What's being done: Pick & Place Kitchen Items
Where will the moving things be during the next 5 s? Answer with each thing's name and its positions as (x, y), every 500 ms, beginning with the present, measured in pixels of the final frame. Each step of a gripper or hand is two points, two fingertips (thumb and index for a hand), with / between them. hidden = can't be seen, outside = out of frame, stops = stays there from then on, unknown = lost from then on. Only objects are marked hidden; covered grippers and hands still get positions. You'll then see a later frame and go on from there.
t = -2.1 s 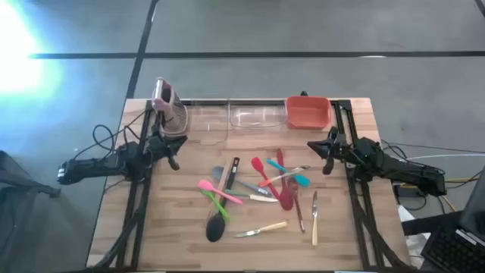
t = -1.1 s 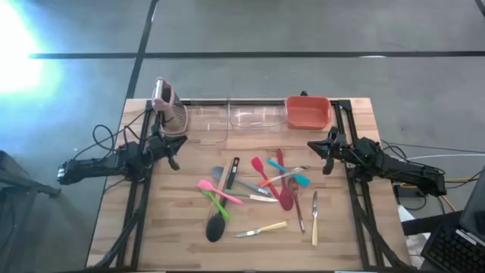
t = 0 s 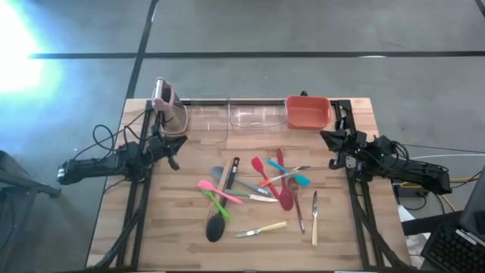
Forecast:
robot's right gripper: (319, 131)/(319, 131) (301, 133)/(301, 133) (276, 137)/(277, 137) (260, 141)/(260, 141) (272, 163)/(272, 163) (277, 168)/(278, 165) (275, 175)/(275, 166) (279, 178)/(279, 170) (277, 183)/(277, 175) stops

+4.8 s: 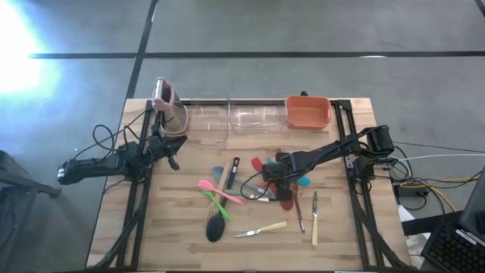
orange-handled knife: (283, 176) hidden hidden (292, 161) (307, 134) (318, 114) (316, 111) (313, 114) (309, 116) stops
robot's right gripper: (278, 182)/(278, 176) (275, 178)/(275, 177) (275, 177)/(275, 176) (283, 162)/(283, 161) (298, 132)/(299, 131) (311, 113)/(311, 112) (309, 110)/(309, 109) (307, 116)/(307, 115) (302, 118)/(302, 117) (302, 119)/(304, 114) (303, 113)/(306, 109)

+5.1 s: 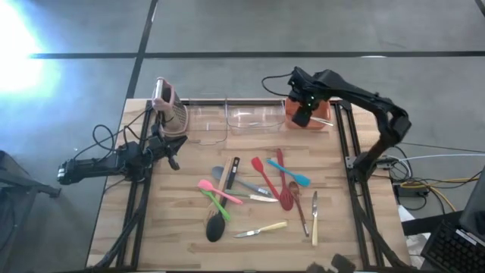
robot's right gripper: (303, 114)/(305, 110) (302, 136)/(305, 132) (299, 159)/(301, 154) (304, 180)/(308, 176) (294, 184)/(297, 179) (292, 178)/(296, 172) (289, 174)/(293, 167) stops

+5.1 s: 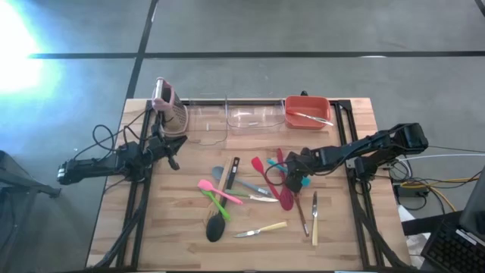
blue silicone spatula: (289, 173) (290, 172) (293, 170) (292, 156) (284, 126) (270, 102) (258, 107) (255, 112) (255, 115) (257, 117) (256, 120)
operator's hand: outside outside outside outside outside (298, 271)/(296, 265) (279, 271)/(276, 257) (277, 271)/(273, 256) stops
robot's right gripper: (288, 175)/(291, 169) (288, 173)/(289, 171) (293, 173)/(293, 172) (292, 162)/(292, 161) (283, 121)/(283, 120) (268, 106)/(268, 105) (257, 110)/(257, 109) (255, 116)/(255, 115) (255, 118)/(255, 117) (257, 119)/(256, 118) (257, 122)/(256, 122)

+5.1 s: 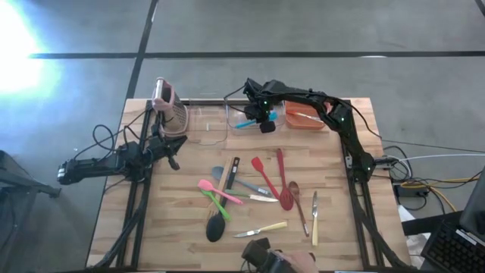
robot's right gripper: (257, 123)/(257, 122) (254, 120)/(253, 117) (254, 114)/(253, 108) (254, 107)/(254, 104) (260, 116)/(260, 116) (263, 125)/(263, 125) (271, 138)/(271, 138) (277, 171)/(277, 171) (296, 185)/(296, 185) (301, 190)/(301, 190) (301, 200)/(301, 199)

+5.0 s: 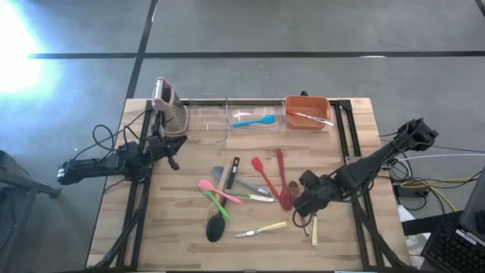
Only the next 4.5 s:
dark wooden spoon: (299, 207) (299, 207) (299, 207) (300, 206) (302, 203) (304, 200) stops
cream-handled knife: (314, 218) (314, 218) (314, 218) (316, 218) (321, 219) (326, 219) stops
robot's left gripper: (187, 138)/(188, 139) (187, 138)/(188, 139) (187, 138)/(188, 139) (187, 138)/(188, 139) (187, 138)/(188, 139) (187, 138)/(188, 139) (187, 138)/(188, 139) (186, 135)/(187, 136) (189, 141)/(190, 143) (193, 146)/(194, 154)
robot's right gripper: (301, 200)/(301, 199) (299, 208)/(305, 203) (296, 214)/(303, 207) (297, 209)/(303, 205) (302, 204)/(303, 204) (302, 202)/(303, 202) (305, 198)/(306, 198) stops

